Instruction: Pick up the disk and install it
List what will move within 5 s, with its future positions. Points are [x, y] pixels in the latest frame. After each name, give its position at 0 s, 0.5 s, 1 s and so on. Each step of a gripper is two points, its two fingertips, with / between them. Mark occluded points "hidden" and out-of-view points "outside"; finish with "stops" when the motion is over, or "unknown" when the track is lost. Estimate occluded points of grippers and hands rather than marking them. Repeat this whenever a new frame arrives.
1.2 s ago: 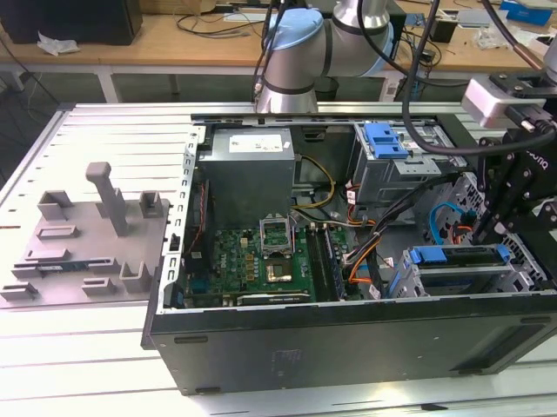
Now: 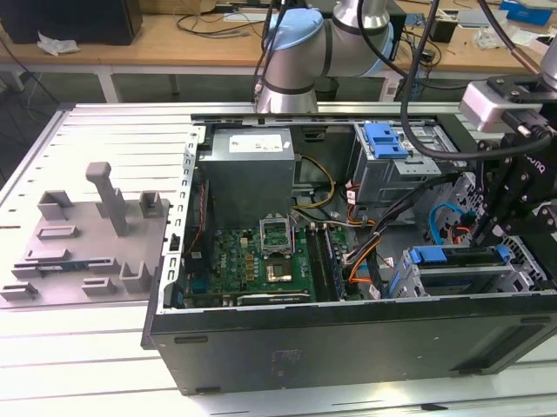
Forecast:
gripper: [479, 238]/[482, 242] [478, 239]/[481, 243] [478, 239]/[481, 244] [477, 240]/[480, 245] [476, 242]/[479, 246] [476, 243]/[478, 247] [475, 244]/[478, 249] [474, 245]/[477, 249] [474, 241]/[480, 250] [482, 226]/[491, 240] [488, 219]/[497, 232]

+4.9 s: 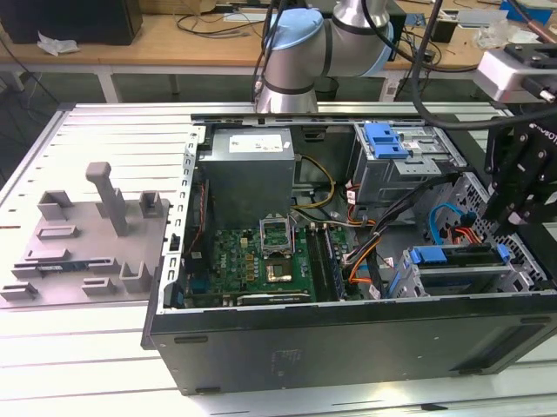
gripper: [487, 219]/[497, 232] [488, 218]/[497, 232] [488, 218]/[497, 232] [487, 218]/[497, 232] [484, 210]/[493, 223] [482, 208]/[492, 221] [481, 208]/[490, 220] [478, 209]/[487, 221] [471, 210]/[480, 222] [467, 211]/[476, 223] [464, 213]/[473, 225]

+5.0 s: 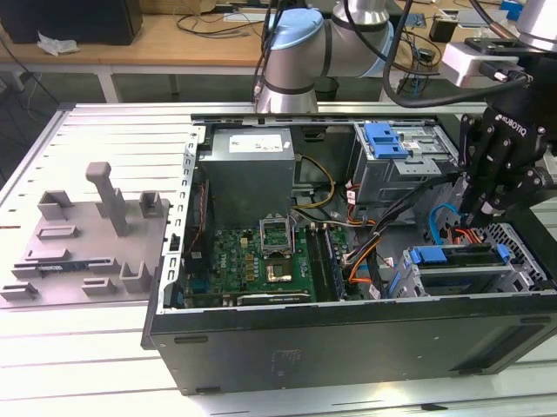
gripper: [464, 213]/[473, 225] [461, 214]/[470, 227] [460, 215]/[470, 227] [463, 219]/[466, 223] [463, 219]/[466, 223] [463, 220]/[466, 223] [465, 223]/[468, 227] [468, 226]/[471, 230] [471, 229]/[474, 233] stops

